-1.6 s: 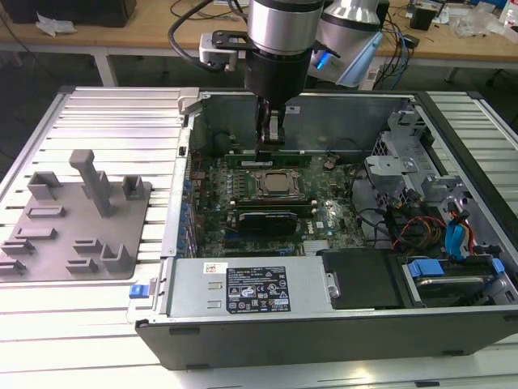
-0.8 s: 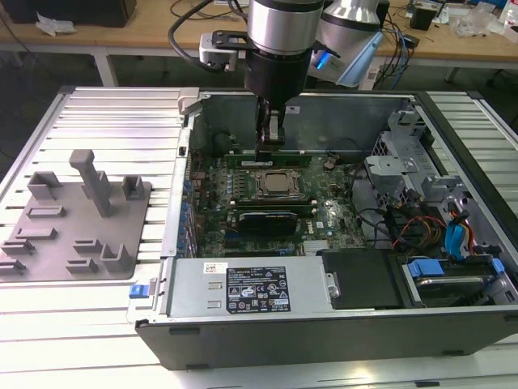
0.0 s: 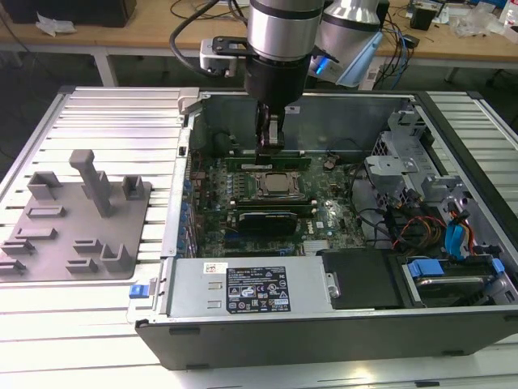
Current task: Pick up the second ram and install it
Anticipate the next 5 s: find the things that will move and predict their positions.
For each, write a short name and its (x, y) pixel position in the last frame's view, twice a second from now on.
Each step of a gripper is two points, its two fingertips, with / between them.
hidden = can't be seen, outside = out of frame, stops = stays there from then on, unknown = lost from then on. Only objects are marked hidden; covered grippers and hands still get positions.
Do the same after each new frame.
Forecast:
green RAM stick: (268, 165) (268, 167) (268, 170) (271, 175) (273, 180) (274, 186) (274, 191) (274, 192) stops
gripper: (259, 173)/(259, 173) (259, 175)/(259, 175) (259, 177)/(259, 177) (259, 183)/(259, 183) (263, 187)/(263, 187) (266, 192)/(266, 192) (267, 198)/(267, 198) (267, 199)/(267, 199) (267, 201)/(267, 201) stops

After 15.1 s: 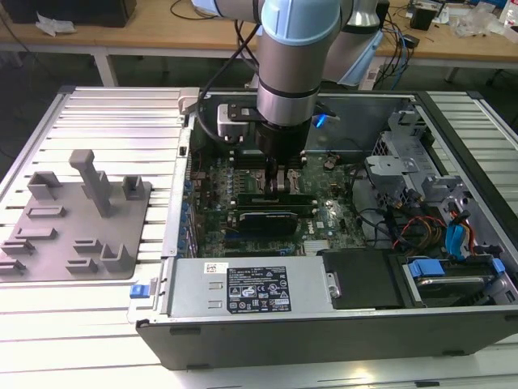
gripper: (268, 207)/(268, 207) (268, 207)/(268, 207) (267, 208)/(267, 208) (266, 209)/(266, 209) (266, 204)/(267, 207) (267, 195)/(268, 198) (272, 195)/(273, 198) (276, 196)/(276, 197) (278, 196)/(278, 196) (280, 196)/(280, 196) (283, 196)/(283, 196)

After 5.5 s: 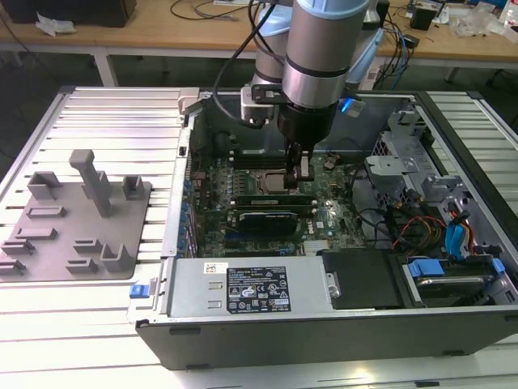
gripper: (286, 196)/(286, 196) (296, 196)/(296, 196) (302, 196)/(302, 196) (304, 197)/(304, 197) (306, 200)/(306, 200) stops

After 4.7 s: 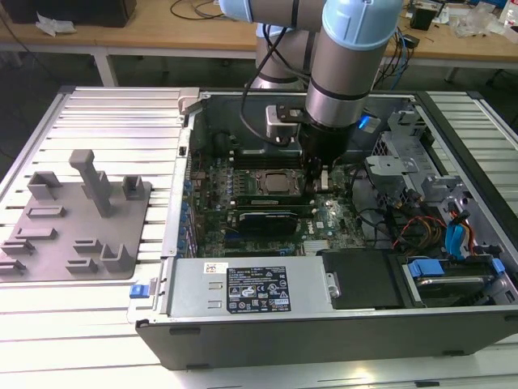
gripper: (304, 206)/(304, 206) (306, 200)/(306, 200) (299, 200)/(299, 200) (285, 200)/(285, 200) (272, 201)/(272, 201) (266, 201)/(266, 201) (263, 204)/(263, 204) (262, 207)/(262, 207) (262, 207)/(262, 207) (262, 208)/(262, 208) (262, 200)/(262, 200)

